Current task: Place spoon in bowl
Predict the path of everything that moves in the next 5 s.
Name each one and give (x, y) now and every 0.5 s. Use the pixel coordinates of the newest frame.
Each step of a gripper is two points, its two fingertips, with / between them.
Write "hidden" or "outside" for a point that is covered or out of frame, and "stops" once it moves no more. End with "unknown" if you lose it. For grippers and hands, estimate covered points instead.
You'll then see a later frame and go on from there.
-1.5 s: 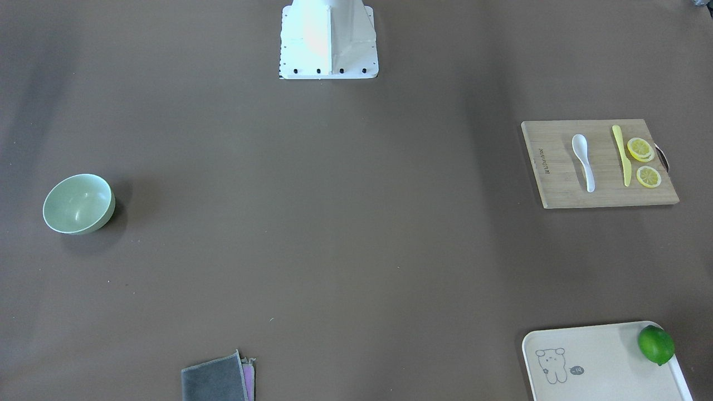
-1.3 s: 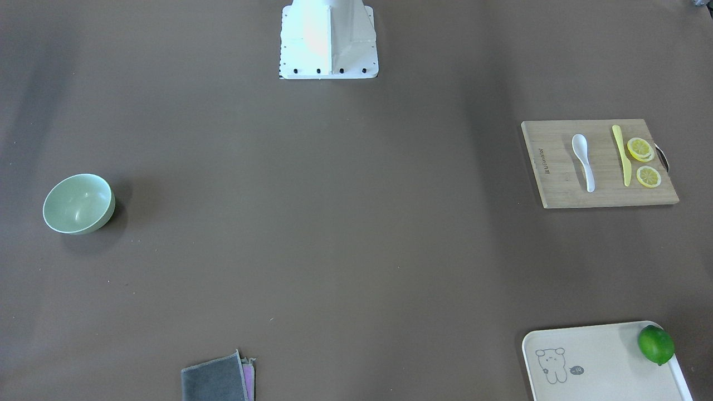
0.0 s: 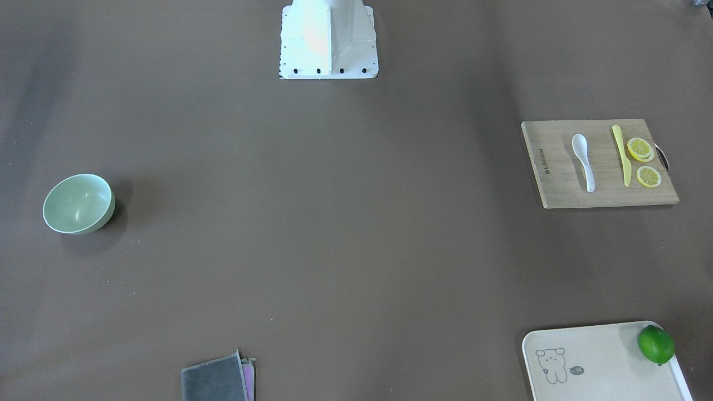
light green bowl: (79, 204) (79, 204) (79, 204) (79, 204) (78, 205) (78, 206) (77, 207) (141, 192) (219, 173) (264, 162) (304, 152)
robot's left gripper: outside outside outside outside outside outside outside outside/(683, 132) (655, 156)/(619, 154) (627, 176)/(594, 175) (609, 181)/(579, 179)
robot's right gripper: outside outside outside outside (46, 208)/(8, 216) (55, 210)/(23, 217) (48, 213)/(44, 214) (74, 205)/(73, 206) (187, 180)/(186, 180) (270, 158)/(269, 158) (300, 150)/(298, 150)

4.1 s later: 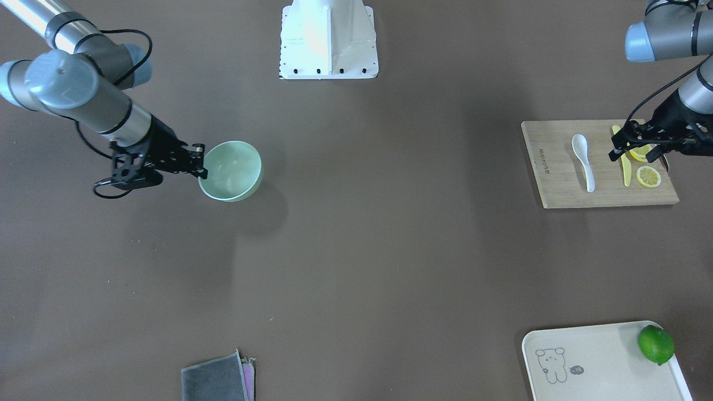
light green bowl: (231, 170) (270, 160) (310, 150) (332, 145) (334, 148) stops
white spoon: (584, 159) (584, 159) (584, 159) (584, 159) (584, 159) (584, 159) (569, 161) (540, 163) (468, 163) (396, 163) (336, 163)
robot's left gripper: (648, 161)/(612, 159) (624, 178)/(590, 177) (608, 180)/(577, 179) (603, 176)/(576, 175) (604, 172)/(579, 172) (598, 172)/(577, 171) (587, 173)/(579, 173) (538, 178)/(531, 177) (393, 166)/(386, 166) (338, 169)/(329, 170) (389, 168)/(351, 168)
robot's right gripper: (205, 176)/(203, 176) (278, 156)/(277, 156) (301, 149)/(300, 149) (307, 149)/(306, 149) (319, 148)/(294, 151) (323, 146)/(287, 149) (320, 149)/(284, 152) (301, 156)/(264, 159) (242, 178)/(203, 180) (188, 185)/(149, 187) (173, 184)/(133, 187)

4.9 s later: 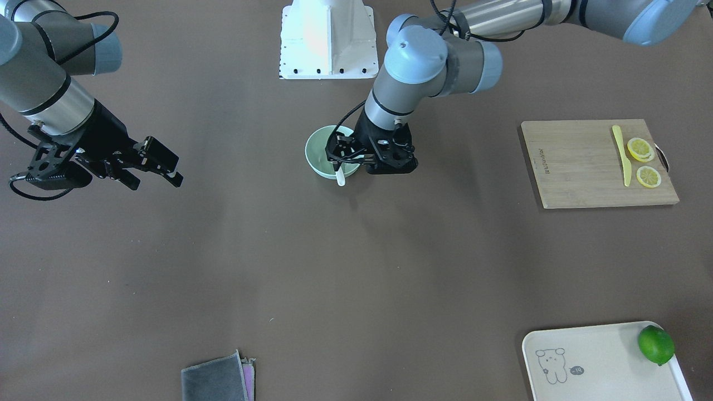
robot's left gripper: (372, 168)/(338, 168) (492, 182)/(452, 178) (660, 182)/(609, 172) outside/(705, 145) outside outside outside outside stops
robot's right gripper: (177, 184)/(138, 186) (109, 190)/(68, 193) outside outside outside outside outside outside outside stops

